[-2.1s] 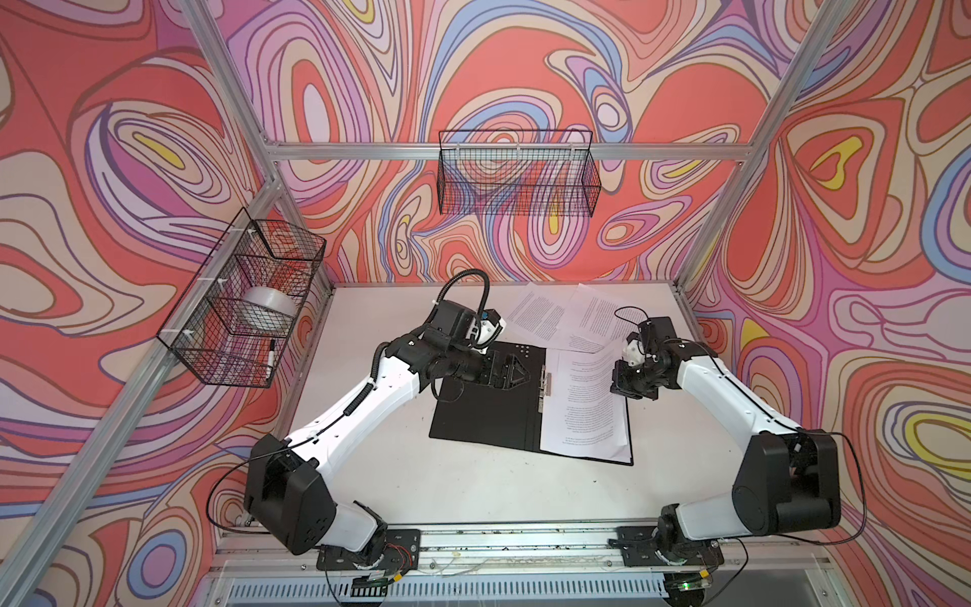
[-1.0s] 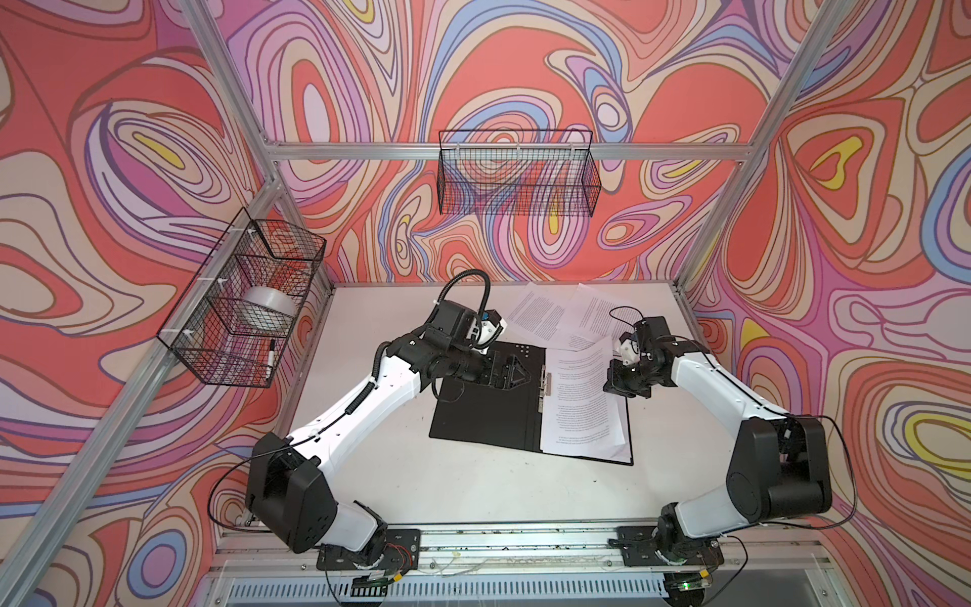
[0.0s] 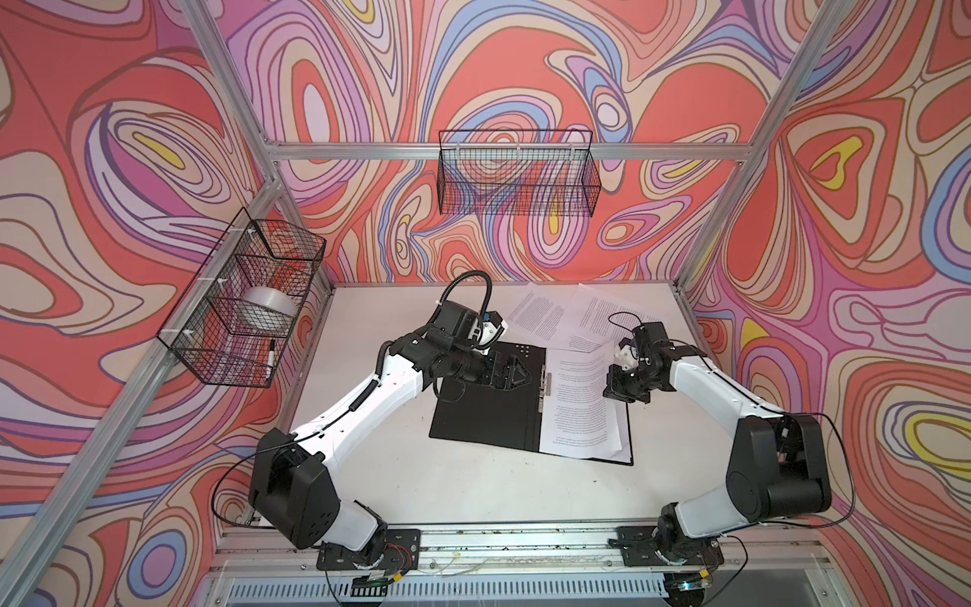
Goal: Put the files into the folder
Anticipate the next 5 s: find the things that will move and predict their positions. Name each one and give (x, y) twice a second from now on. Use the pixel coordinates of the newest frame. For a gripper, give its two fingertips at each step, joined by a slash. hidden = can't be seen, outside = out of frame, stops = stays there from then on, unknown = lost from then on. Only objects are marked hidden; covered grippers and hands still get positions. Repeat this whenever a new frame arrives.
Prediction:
robot's left gripper: (499, 376)/(529, 379) (499, 376)/(529, 380) (499, 377)/(530, 380) (500, 378)/(530, 380) (500, 379)/(530, 381) (500, 383)/(531, 385) (497, 383)/(528, 385) (480, 380)/(513, 383) (475, 384)/(508, 387) stops
robot's right gripper: (604, 394)/(605, 394) (605, 395)/(605, 395) (604, 397)/(606, 397) (608, 394)/(631, 401) (617, 411)/(618, 411) (624, 452)/(624, 452) (621, 449)/(622, 449) (577, 382)/(592, 387) (543, 376)/(553, 378) (542, 378)/(546, 379) (532, 377)/(535, 378)

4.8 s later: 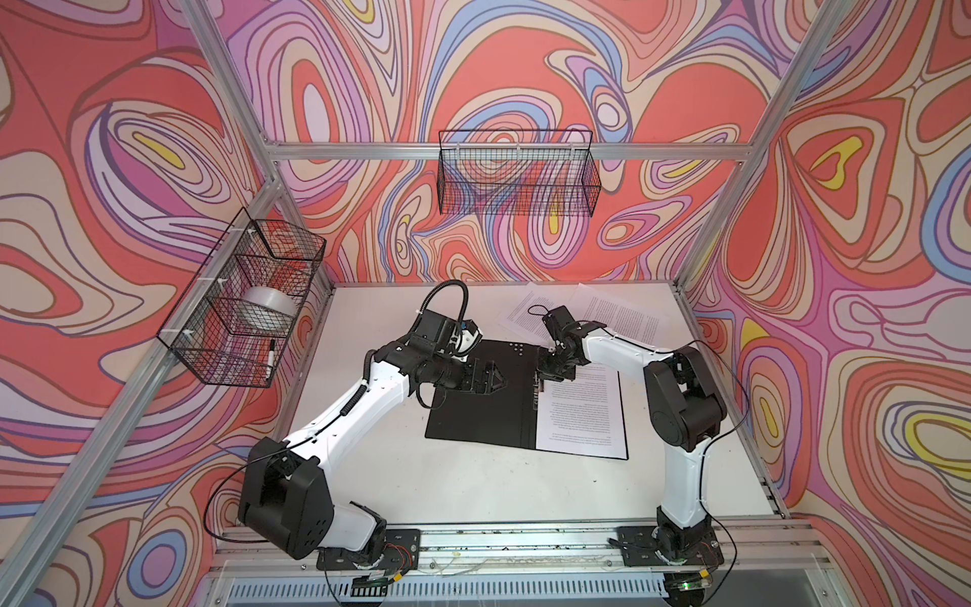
black folder: (528, 399) (499, 403) (479, 402) (467, 401) stops
printed paper sheet: (580, 401) (550, 405) (530, 403) (519, 402) stops
printed paper sheet: (584, 328) (585, 336) (589, 349) (593, 361) (597, 364) (608, 379) (618, 395) (614, 395) stops
printed paper sheet: (619, 322) (619, 322) (619, 322) (619, 322) (620, 324) (625, 333) (631, 342) (636, 346) (635, 347) (633, 349) (626, 348)
printed paper sheet: (537, 316) (537, 316) (537, 316) (537, 316) (537, 318) (543, 329) (550, 341) stops
robot's left gripper: (474, 382)/(505, 383) (473, 382)/(504, 382) (471, 380)/(502, 379) (469, 377)/(500, 376) (485, 389)/(513, 384) (518, 381)/(549, 381) (575, 395)/(609, 399) (597, 409)/(629, 409) (585, 412)/(617, 412) stops
robot's right gripper: (539, 376)/(542, 377) (513, 382)/(515, 383) (476, 376)/(485, 380) (546, 329)/(568, 340) (552, 350)/(578, 359) (582, 371)/(605, 388) (639, 361)/(658, 387) (649, 364)/(668, 392) (645, 386)/(663, 413) (640, 397)/(657, 422) (627, 380)/(642, 408)

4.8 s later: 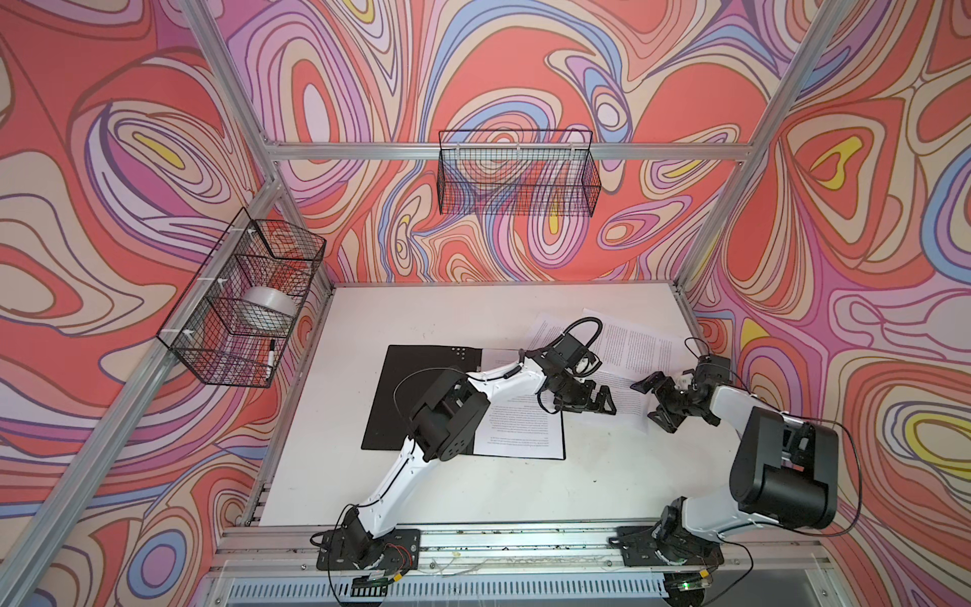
printed paper sheet: (610, 395) (607, 392) (604, 390) (602, 388) (602, 388) (602, 388) (604, 387) (613, 383) (621, 379) (623, 375) (587, 362)
printed paper sheet: (631, 349) (617, 345) (602, 341) (591, 338) stops
robot's left gripper: (583, 411)/(614, 413) (580, 413)/(611, 417) (580, 413)/(610, 417) (578, 413)/(608, 416) (578, 413)/(608, 416) (578, 413)/(608, 415) (575, 411)/(605, 413) (585, 383)/(615, 388) (533, 365)/(564, 376) (485, 374)/(517, 397) (449, 374)/(487, 392)
robot's right gripper: (631, 388)/(648, 416) (624, 371)/(637, 397) (614, 368)/(626, 393) (611, 376)/(622, 403) (615, 360)/(628, 384) (619, 366)/(624, 375) (621, 375)/(621, 375) (629, 359)/(630, 359) (637, 358)/(637, 358) (650, 347)/(651, 347) (586, 323)/(586, 324)

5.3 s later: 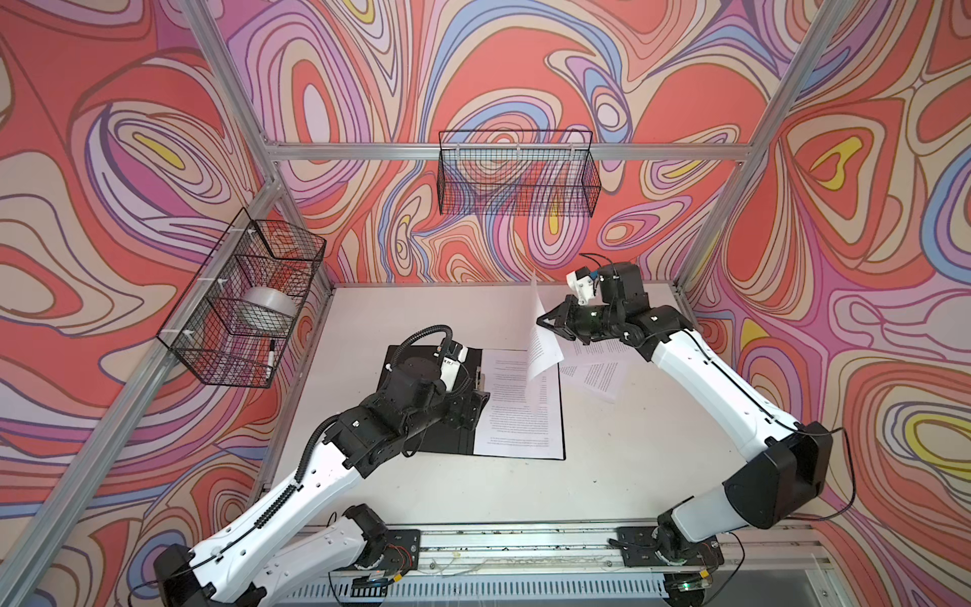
printed paper sheet: (542, 344) (526, 369) (524, 396) (520, 402) stops
robot's right gripper: (539, 320)/(539, 320) (556, 361)/(557, 361) (561, 394)/(561, 395) (551, 397)/(551, 397) (550, 401)/(551, 401) (549, 403)/(550, 403) (546, 405)/(546, 405) (545, 405)/(545, 405) (543, 404)/(547, 406) (542, 404)/(551, 407) (542, 403)/(560, 409)

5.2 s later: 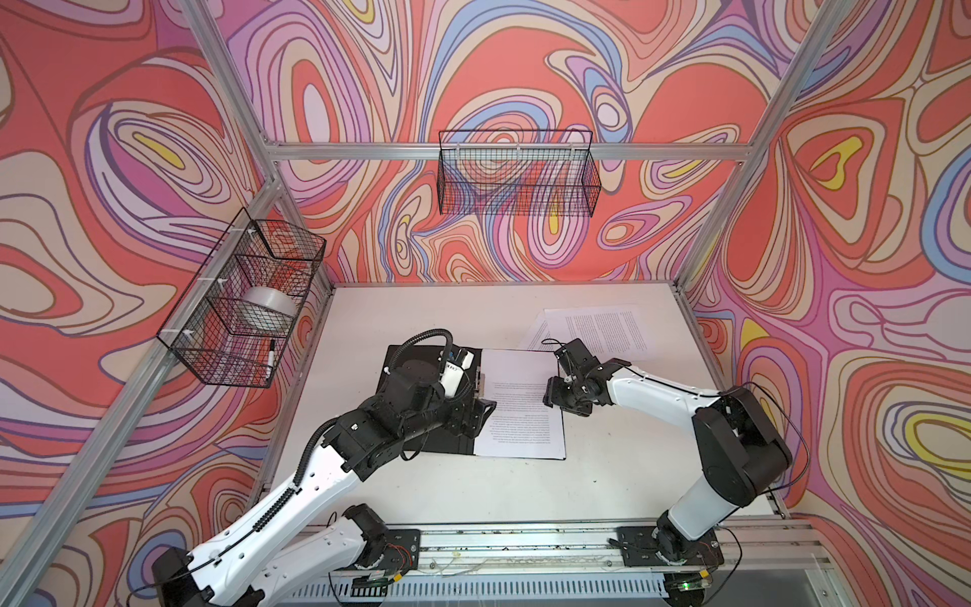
printed paper sheet: (595, 331) (595, 331) (595, 331) (595, 331) (579, 329) (564, 325) (561, 325) (559, 324) (552, 320) (549, 320) (572, 306)
robot's left gripper: (458, 384)/(494, 404) (459, 384)/(494, 404) (463, 386)/(498, 406) (471, 388)/(504, 409) (477, 389)/(510, 409) (490, 386)/(523, 402) (490, 383)/(523, 399) (487, 381)/(520, 398) (486, 382)/(519, 399) (480, 380)/(514, 397) (462, 380)/(497, 402)
robot's right gripper: (544, 400)/(566, 406) (568, 378)/(597, 389) (645, 354)/(665, 378) (647, 335)/(663, 358) (634, 325)/(645, 347) (608, 330)/(614, 345) (598, 332)/(603, 343) (589, 333)/(592, 342) (573, 322)/(575, 330) (571, 333)/(572, 334) (592, 303)/(593, 303)

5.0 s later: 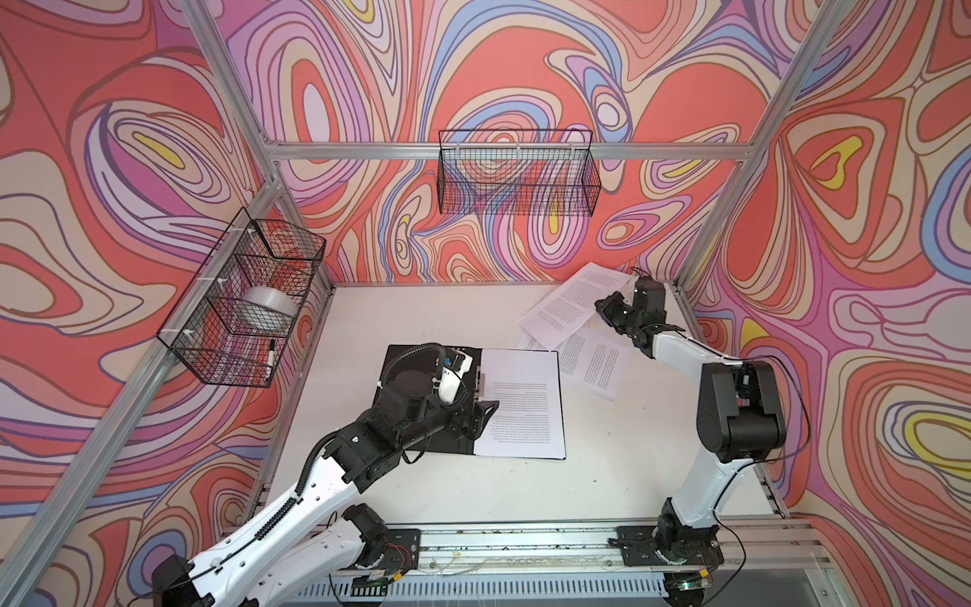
printed paper sheet: (573, 305) (601, 305) (586, 312) (556, 323) (526, 355) (524, 370) (522, 384) (520, 399) stops
robot's left gripper: (462, 381)/(497, 403) (475, 368)/(509, 388) (474, 367)/(508, 389) stops
robot's right gripper: (595, 302)/(596, 302) (607, 298)/(607, 299) (594, 301)/(594, 302) (537, 309)/(538, 310) (557, 342)/(557, 343) (572, 388)/(573, 388) (557, 383)/(557, 382) (549, 384)/(550, 384) (546, 382)/(547, 382) stops

